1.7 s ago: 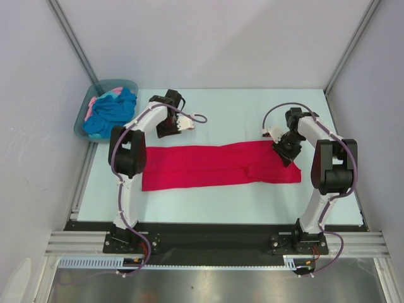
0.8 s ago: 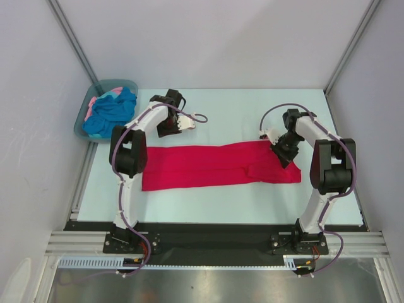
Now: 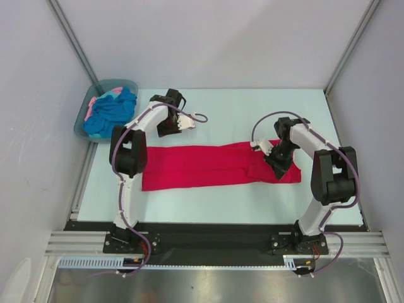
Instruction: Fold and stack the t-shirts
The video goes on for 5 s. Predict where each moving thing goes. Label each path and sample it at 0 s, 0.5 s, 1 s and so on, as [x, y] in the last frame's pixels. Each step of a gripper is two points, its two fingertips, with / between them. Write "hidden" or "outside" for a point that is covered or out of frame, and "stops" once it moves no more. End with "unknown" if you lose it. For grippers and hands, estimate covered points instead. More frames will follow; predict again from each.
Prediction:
robot's right gripper: [278, 179]/[278, 179] [280, 171]/[282, 168] [283, 168]/[284, 167] [283, 167]/[283, 167] [280, 182]/[280, 182] [281, 189]/[283, 185] [266, 170]/[268, 166] [257, 169]/[259, 164] [252, 169]/[253, 167] [254, 168]/[254, 168] [254, 172]/[254, 172]

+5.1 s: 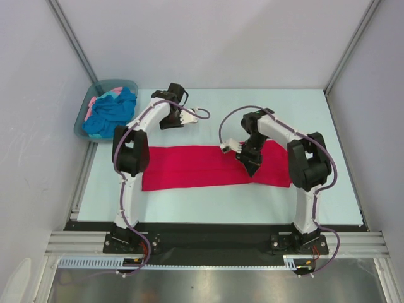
red t-shirt: [222, 165] [222, 167] [223, 167] [223, 167] [223, 167] [223, 167] [224, 168] [225, 169] [225, 169] [226, 168] [231, 160]
robot's left gripper: [163, 124]/[163, 129] [163, 127]/[163, 132] [163, 130]/[163, 136] [164, 126]/[164, 132] [165, 123]/[165, 129] [165, 124]/[165, 130] [165, 124]/[166, 130] [165, 124]/[166, 130] [164, 125]/[165, 132] [159, 125]/[160, 132] [154, 118]/[156, 126]
robot's right gripper: [250, 176]/[250, 176] [254, 202]/[254, 196] [257, 172]/[257, 172] [263, 163]/[263, 163] [267, 171]/[267, 171] [271, 176]/[271, 176] [276, 183]/[276, 183] [277, 181]/[277, 181] [275, 156]/[275, 156] [277, 155]/[277, 155] [280, 138]/[280, 138]

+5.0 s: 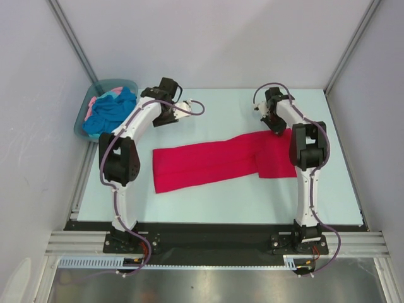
red t-shirt: [231, 160] [229, 150] [229, 150] [229, 150] [229, 150] [229, 150] [229, 150] [230, 151] [236, 154] [243, 159] [249, 166]
robot's left gripper: [154, 118]/[156, 125] [155, 120]/[157, 128] [154, 126]/[154, 129] [134, 116]/[140, 123] [122, 111]/[132, 116] [122, 107]/[132, 110] [124, 101]/[134, 104] [127, 101]/[137, 104] [129, 93]/[139, 96] [134, 77]/[144, 82] [171, 97]/[179, 105]
robot's right gripper: [279, 136]/[279, 136] [272, 118]/[272, 118] [265, 126]/[271, 116] [240, 152]/[243, 136] [197, 180]/[194, 165] [190, 191]/[184, 176] [183, 189]/[178, 174] [185, 186]/[185, 186] [206, 189]/[206, 189] [231, 206]/[231, 206] [249, 221]/[249, 215]

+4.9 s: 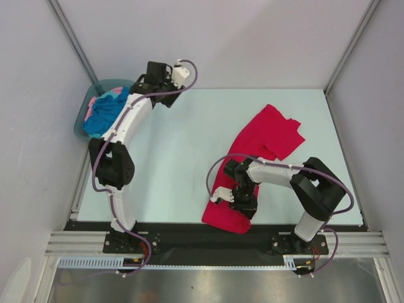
red t-shirt: [249, 166] [249, 168] [249, 168] [249, 168] [249, 168] [249, 168] [249, 168] [244, 165] [227, 155] stops
robot's left gripper: [166, 94]/[174, 101] [205, 118]/[211, 127] [218, 133]/[224, 139] [225, 140]/[231, 144] [228, 146]/[234, 149] [235, 145]/[240, 148] [239, 148]/[239, 148] [228, 144]/[228, 144] [199, 132]/[199, 132] [193, 131]/[205, 135] [171, 100]/[185, 111]
robot's right gripper: [248, 219]/[248, 217] [226, 173]/[232, 158] [245, 120]/[262, 105] [303, 110]/[326, 102] [311, 101]/[335, 94] [303, 96]/[327, 88] [296, 92]/[319, 84] [289, 94]/[312, 85] [285, 94]/[308, 85] [271, 118]/[284, 108] [273, 134]/[273, 134]

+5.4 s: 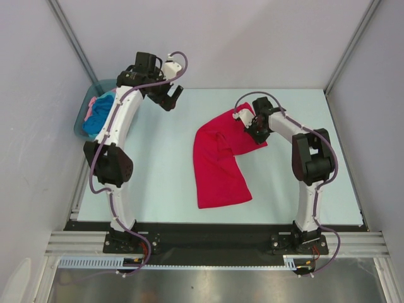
red t-shirt: [226, 155] [226, 155] [226, 153] [225, 151] [225, 149] [225, 149] [225, 149] [225, 149] [228, 148] [230, 147] [232, 146]
robot's left gripper: [159, 94]/[174, 107] [157, 94]/[173, 107] [157, 96]/[172, 109] [158, 98]/[173, 111] [162, 97]/[177, 111] [165, 96]/[179, 110] stops
robot's right gripper: [257, 144]/[257, 144] [257, 137]/[257, 137] [258, 114]/[258, 114] [261, 100]/[261, 100] [268, 95]/[268, 95] [244, 122]/[244, 122] [249, 132]/[249, 132] [247, 131]/[247, 131] [242, 126]/[242, 126] [251, 117]/[251, 117] [256, 115]/[264, 101]

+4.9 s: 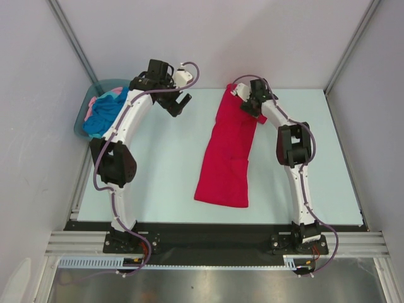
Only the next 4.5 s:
red t-shirt: [232, 146] [232, 146] [232, 146] [232, 146] [232, 146] [233, 146] [234, 145] [236, 143] [237, 141] [237, 137]
robot's left gripper: [167, 98]/[181, 113] [166, 102]/[179, 117] [157, 104]/[172, 118] [148, 98]/[165, 111] [148, 99]/[165, 111] [147, 97]/[165, 109] [145, 84]/[162, 97] [143, 72]/[160, 87] stops
robot's right gripper: [256, 113]/[264, 101] [243, 142]/[249, 125] [236, 186]/[238, 168] [227, 203]/[228, 184] [222, 207]/[222, 189] [217, 200]/[217, 192] [217, 192]/[217, 192] [223, 195]/[223, 195] [229, 173]/[229, 173] [231, 149]/[231, 149]

